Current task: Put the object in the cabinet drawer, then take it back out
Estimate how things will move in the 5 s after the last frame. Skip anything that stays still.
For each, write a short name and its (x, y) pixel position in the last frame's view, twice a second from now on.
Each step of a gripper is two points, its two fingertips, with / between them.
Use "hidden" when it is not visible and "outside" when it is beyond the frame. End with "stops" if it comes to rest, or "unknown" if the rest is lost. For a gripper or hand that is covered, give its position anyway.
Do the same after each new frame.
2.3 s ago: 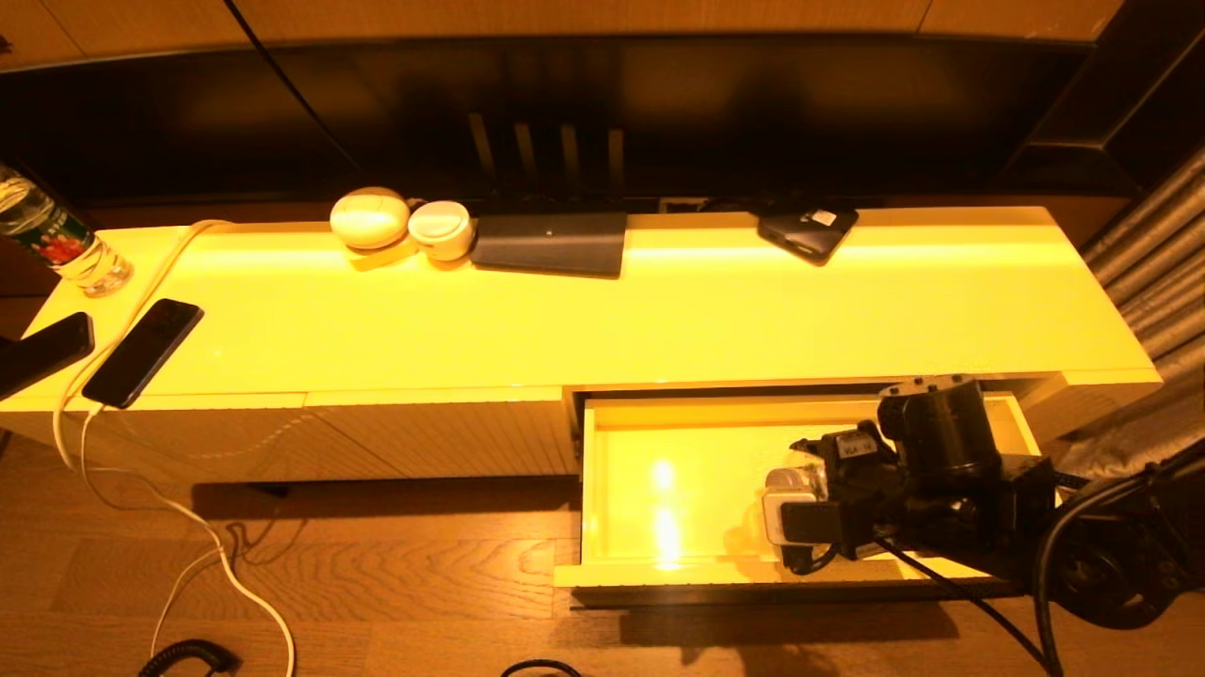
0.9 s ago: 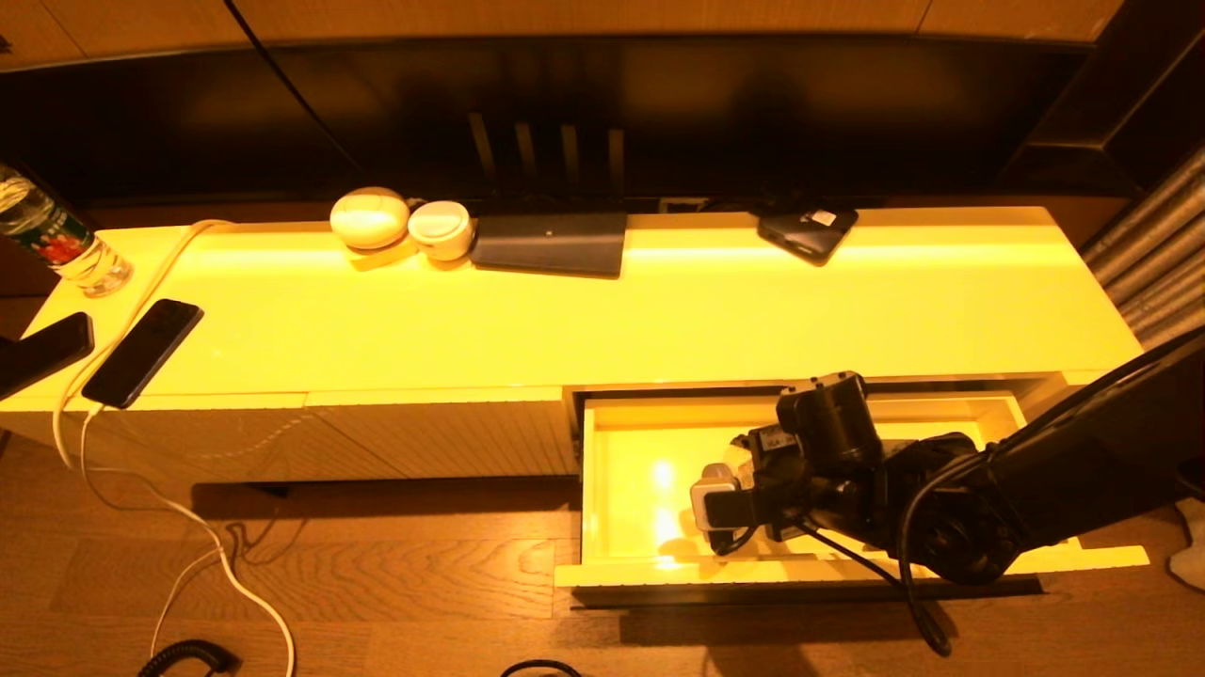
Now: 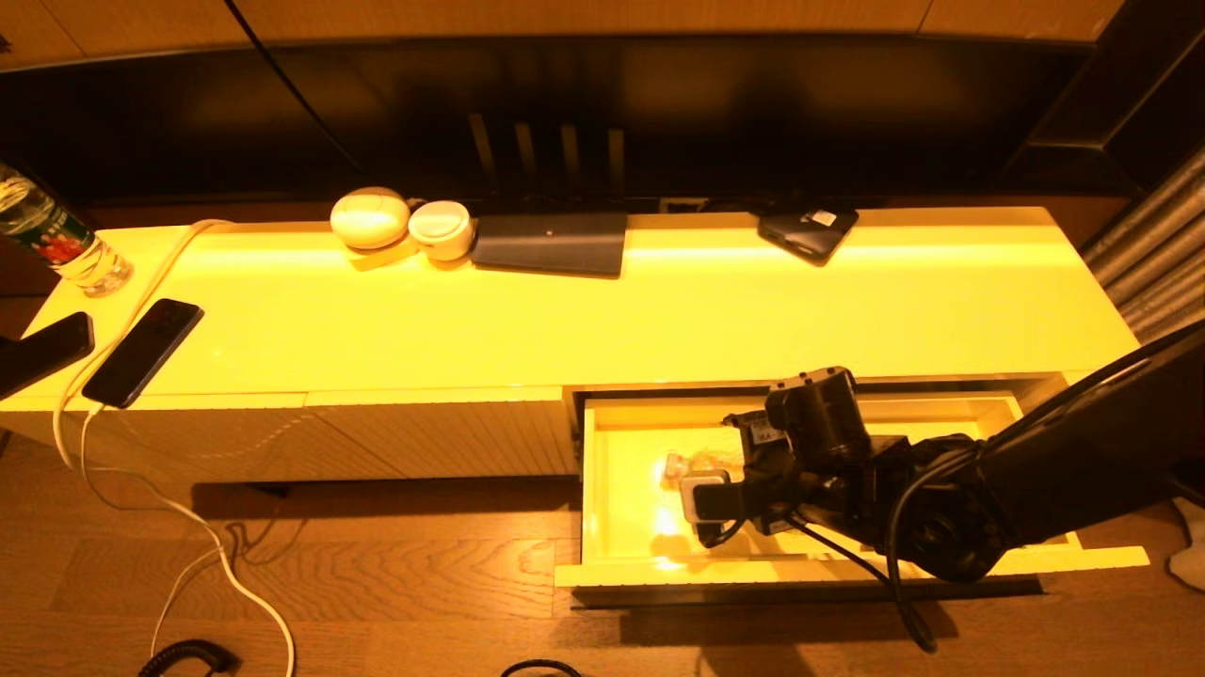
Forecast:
clear plastic bottle: (742, 487) (741, 484) (741, 490) (740, 505) (736, 507) (736, 512) (736, 512) (733, 503) (731, 493) (728, 463) (725, 424)
black folded umbrella: (915, 489) (915, 489) (915, 489) (915, 489) (915, 489) (915, 489) (915, 488) (911, 479) (908, 471) (902, 446) (894, 416)
white cabinet drawer: (828, 496) (828, 496) (828, 496) (828, 496) (828, 496) (828, 496) (828, 495) (827, 488) (825, 480) (820, 457) (813, 430)
robot's right gripper: (735, 500)/(723, 421) (726, 486)/(718, 401) (791, 452)/(792, 356) (903, 440)/(915, 382) (1025, 639)/(1025, 636) outside (917, 662)/(917, 659) (911, 604)/(911, 602) (893, 570)/(894, 568) (862, 526)/(862, 524) (849, 480)/(850, 478)

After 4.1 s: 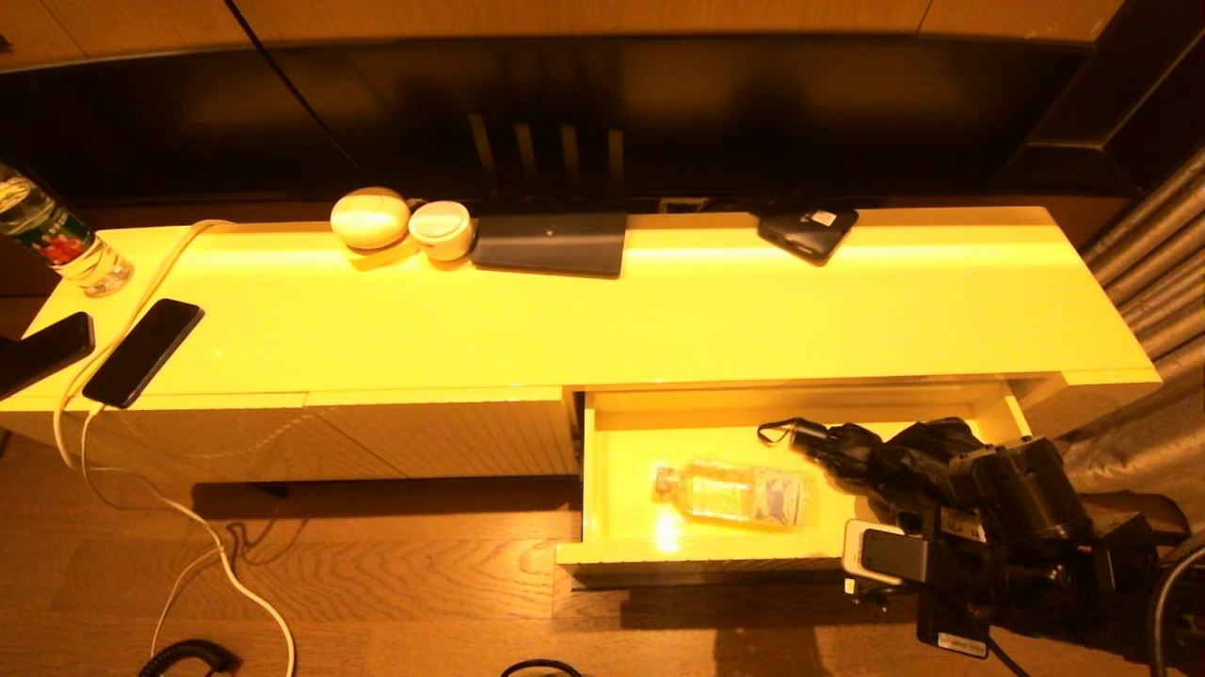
clear plastic bottle: (730, 491) (727, 453) (724, 414) (721, 380) hidden hidden hidden hidden hidden hidden hidden
black folded umbrella: (907, 468) (899, 438) (891, 408) (883, 380) hidden hidden hidden hidden hidden hidden hidden
white cabinet drawer: (825, 478) (818, 450) (811, 423) (806, 396) (802, 380) stops
robot's right gripper: (886, 565)/(886, 563) (856, 510)/(857, 508) (844, 462)/(844, 460) (829, 442)/(830, 440) (817, 423)/(818, 422) (816, 412)/(817, 410) (843, 439)/(843, 437) (947, 506)/(947, 503) (1075, 643)/(1075, 640) (1054, 646)/(1054, 643) (927, 550)/(927, 547)

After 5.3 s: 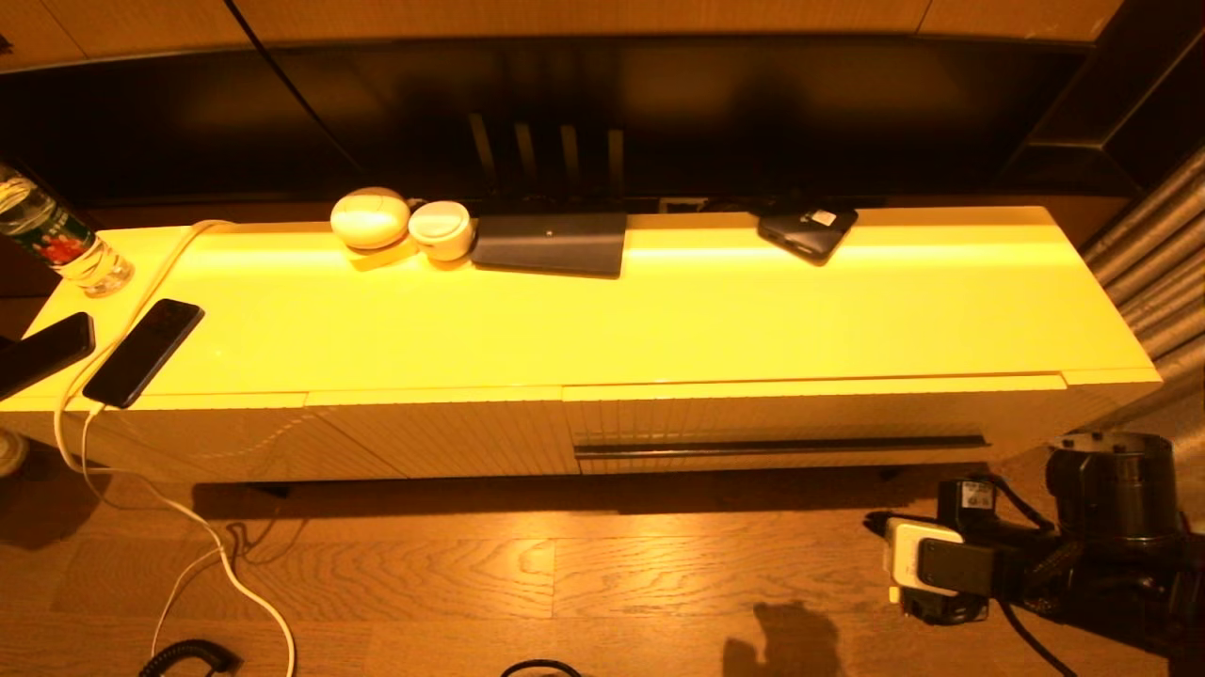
robot's right gripper: (868, 520)/(868, 518) (856, 572)/(856, 570) (863, 604)/(855, 545) (870, 612)/(849, 529) (853, 578)/(837, 494) (848, 562)/(834, 479) (844, 551)/(832, 470) (837, 534)/(830, 456) (831, 520)/(826, 444) stops

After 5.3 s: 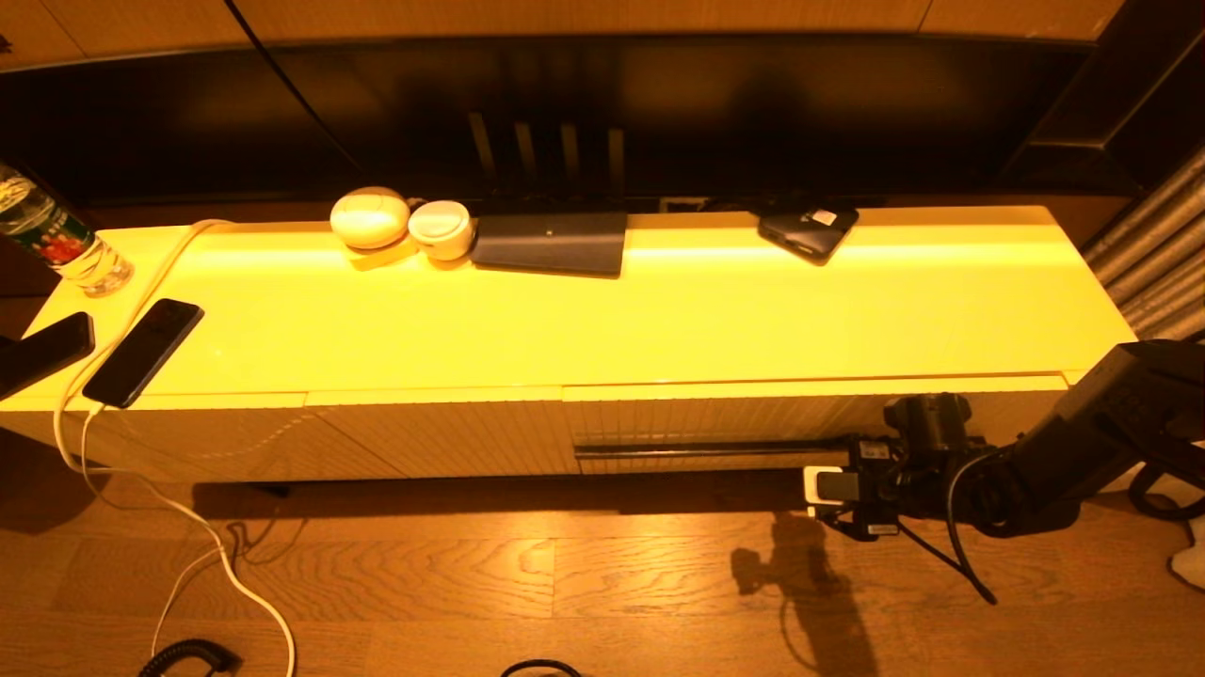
clear plastic bottle: hidden (720, 384) (727, 416) (724, 424) (723, 419) stops
black folded umbrella: hidden (878, 373) (894, 416) stops
white cabinet drawer: (800, 370) (805, 388) (813, 429) stops
robot's right gripper: (829, 531)/(824, 456) (836, 555)/(828, 477) (860, 615)/(841, 526) (886, 593)/(874, 494) (997, 619)/(1008, 501) (960, 579)/(1018, 503) (871, 479)/(914, 470) (868, 450)/(871, 450) (850, 433)/(851, 433) stops

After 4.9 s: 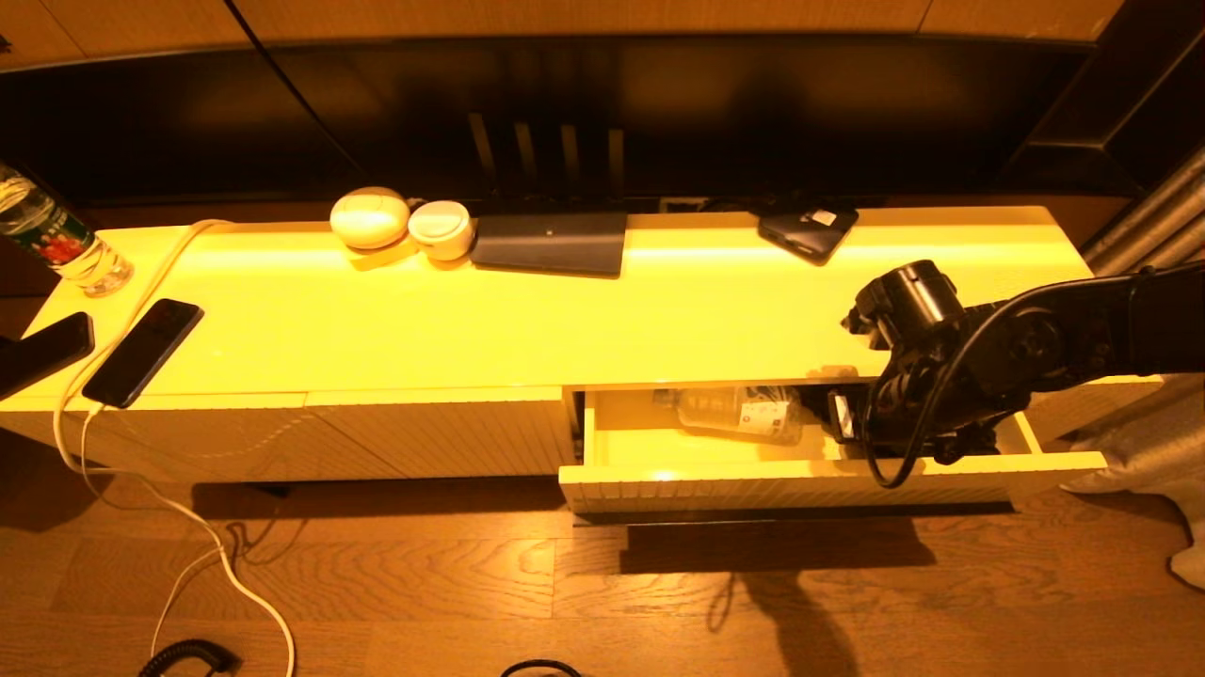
clear plastic bottle: (729, 410) (730, 423) (731, 449) (733, 478) (736, 503) (738, 524) stops
black folded umbrella: (892, 412) (895, 420) (900, 434) (906, 457) (914, 486) (918, 501) stops
white cabinet drawer: (811, 425) (814, 431) (817, 444) (821, 466) (827, 494) (831, 507) stops
robot's right gripper: (846, 432)/(848, 432) (848, 463)/(850, 463) (851, 499)/(853, 499) (857, 538)/(859, 538) (875, 585)/(877, 585) (883, 592)/(885, 592) (910, 479)/(912, 479) (1014, 458)/(1015, 456) (1037, 490)/(1036, 488) (1034, 522)/(1025, 506) (1016, 544)/(990, 474)

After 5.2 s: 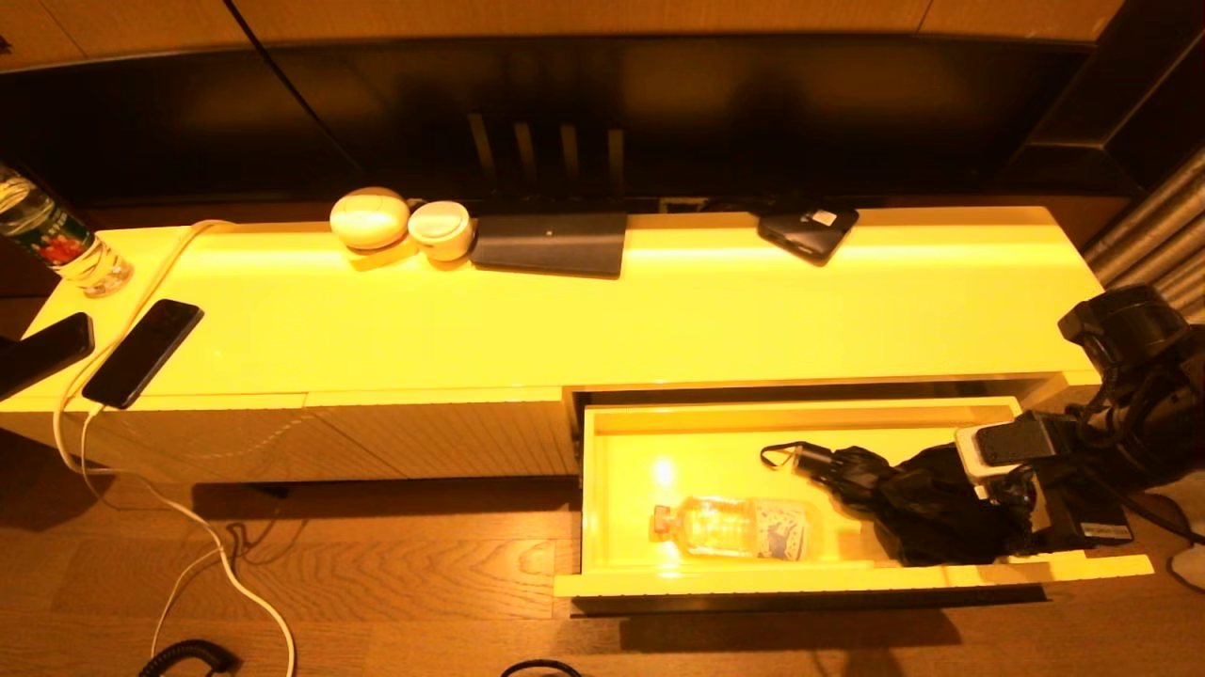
black folded umbrella: (917, 500) (917, 500) (917, 500) (917, 500) (917, 500) (917, 500) (917, 500) (912, 506) (911, 502) (913, 491) (924, 464)
robot's right gripper: (1007, 545)/(983, 467) (988, 538)/(966, 454) (979, 534)/(960, 449) (963, 537)/(952, 456) (947, 538)/(938, 459) (934, 544)/(925, 466) (931, 550)/(922, 473) (923, 537)/(916, 482) (918, 512)/(917, 511) (928, 489)/(928, 487) (957, 455)/(957, 453)

